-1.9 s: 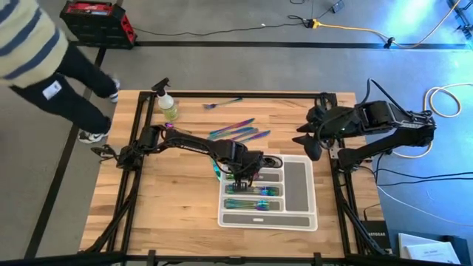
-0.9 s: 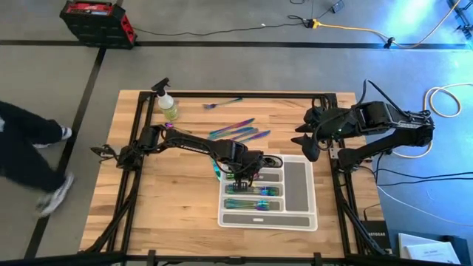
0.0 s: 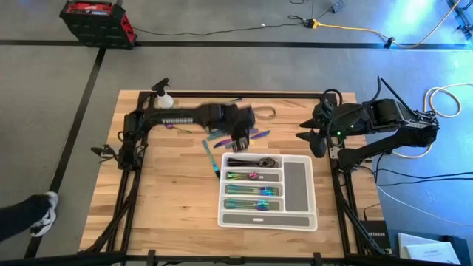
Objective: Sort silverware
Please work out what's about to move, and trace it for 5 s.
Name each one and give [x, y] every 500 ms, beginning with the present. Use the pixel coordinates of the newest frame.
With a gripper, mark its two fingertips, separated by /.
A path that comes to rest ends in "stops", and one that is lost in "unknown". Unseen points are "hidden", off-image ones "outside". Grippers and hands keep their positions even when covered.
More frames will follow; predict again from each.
iridescent fork: [222, 103] [222, 103] [222, 103] [222, 103] [222, 103] [222, 103] [223, 103] [222, 105] [224, 108] [233, 116] [244, 126]
robot's left gripper: [243, 128]/[244, 132] [220, 97]/[222, 100] [215, 103]/[216, 106] [214, 104]/[216, 107] [215, 97]/[218, 102] [218, 102]/[220, 107] [218, 103]/[220, 108] [218, 108]/[218, 109] [216, 107]/[216, 107] [226, 116]/[226, 116] [244, 120]/[244, 120]
robot's right gripper: [296, 136]/[299, 128] [292, 133]/[296, 124] [276, 118]/[282, 112] [272, 108]/[276, 103] [271, 111]/[275, 106] [272, 112]/[276, 107] [273, 113]/[277, 108] [273, 113]/[277, 108] [278, 121]/[281, 115] [287, 126]/[288, 121] [267, 139]/[270, 135]

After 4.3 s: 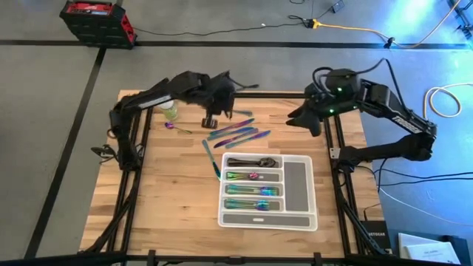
iridescent fork: [229, 112] [240, 122] [250, 132] [252, 135] [252, 135] [252, 135] [252, 134] [252, 134] [268, 120] [269, 105] [270, 91]
robot's left gripper: [221, 109]/[221, 109] [243, 119]/[243, 119] [244, 124]/[244, 124] [244, 126]/[244, 126] [244, 126]/[244, 126] [244, 125]/[244, 125] [243, 125]/[243, 125] [248, 123]/[247, 126] [254, 119]/[252, 127] [257, 120]/[261, 127] [274, 122]/[279, 128]
robot's right gripper: [286, 124]/[288, 118] [275, 137]/[277, 133] [261, 136]/[265, 132] [249, 133]/[253, 130] [249, 134]/[253, 131] [250, 135]/[252, 134] [251, 134]/[251, 134] [251, 132]/[251, 132] [266, 119]/[266, 119] [275, 97]/[275, 97] [275, 87]/[275, 87]

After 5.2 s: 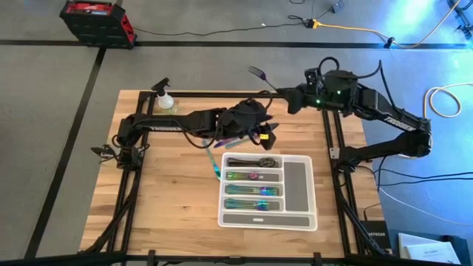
iridescent fork: [271, 85] [274, 95] [287, 93] [287, 85] [275, 98] [271, 107] [271, 108] [277, 103] [286, 96] [293, 90] [288, 91]
robot's left gripper: [273, 116]/[278, 122] [268, 92]/[273, 98] [268, 91]/[273, 99] [269, 100]/[272, 109] [270, 97]/[271, 106] [271, 86]/[274, 95] [273, 87]/[276, 95] [268, 82]/[272, 90] [268, 87]/[273, 95] [275, 98]/[282, 108] [277, 96]/[285, 108]
robot's right gripper: [277, 91]/[277, 91] [281, 111]/[281, 111] [293, 101]/[293, 101] [297, 90]/[297, 90] [276, 105]/[276, 105] [269, 115]/[269, 115] [268, 116]/[268, 116] [275, 109]/[275, 109] [294, 93]/[294, 93] [289, 93]/[289, 93] [280, 96]/[280, 96]

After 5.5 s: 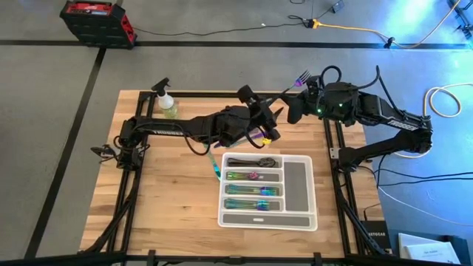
iridescent fork: [284, 92] [283, 94] [283, 95] [283, 96] [283, 97] [283, 97] [285, 113] [290, 119] stops
robot's left gripper: [274, 93]/[282, 105] [273, 89]/[281, 100] [276, 95]/[281, 105] [275, 97]/[279, 104] [274, 97]/[279, 103] [275, 98]/[278, 102] [276, 99]/[277, 101] [275, 100]/[277, 102] [267, 100]/[269, 103] [260, 102]/[261, 103] [251, 96]/[252, 97]
robot's right gripper: [280, 96]/[280, 96] [280, 98]/[280, 98] [279, 101]/[279, 101] [279, 102]/[279, 102] [280, 102]/[280, 102] [280, 102]/[280, 102] [280, 103]/[280, 103] [282, 103]/[282, 103] [293, 105]/[293, 105] [295, 111]/[295, 111] [297, 128]/[297, 128]

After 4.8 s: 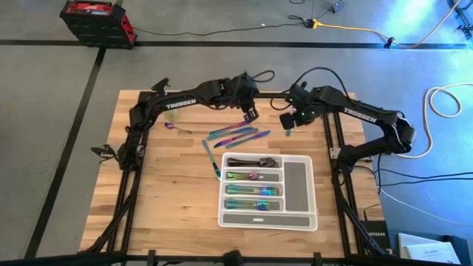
iridescent fork: [290, 120] [290, 120] [290, 120] [290, 120] [290, 120] [290, 120] [287, 119] [277, 119] [267, 118] [260, 119] [254, 119]
robot's left gripper: [253, 99]/[254, 101] [246, 103]/[247, 104] [246, 111]/[247, 112] [246, 112]/[247, 113] [246, 113]/[247, 114] [245, 114]/[246, 116] [245, 117]/[246, 118] [245, 116]/[246, 118] [245, 116]/[246, 118] [243, 112]/[245, 113] [249, 116]/[251, 115]
robot's right gripper: [297, 122]/[297, 122] [300, 123]/[300, 123] [295, 121]/[295, 121] [292, 114]/[297, 112] [293, 116]/[296, 111] [292, 115]/[294, 109] [291, 119]/[293, 113] [294, 126]/[296, 121] [270, 128]/[270, 122] [273, 110]/[276, 104] [294, 101]/[298, 96]

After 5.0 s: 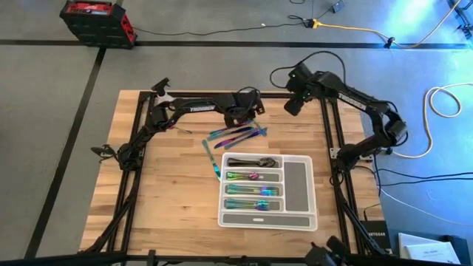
robot's left gripper: [250, 117]/[252, 117] [257, 113]/[259, 112] [255, 116]/[260, 113] [258, 125]/[265, 121] [273, 112]/[278, 106] [278, 81]/[283, 75] [273, 104]/[279, 99] [255, 117]/[262, 114] [251, 116]/[258, 114] [250, 114]/[257, 112] [258, 103]/[263, 107]
robot's right gripper: [294, 100]/[298, 96] [296, 103]/[300, 98] [295, 103]/[299, 98] [294, 103]/[298, 98] [295, 106]/[299, 100] [305, 96]/[309, 91] [311, 92]/[316, 88] [310, 92]/[315, 88] stops

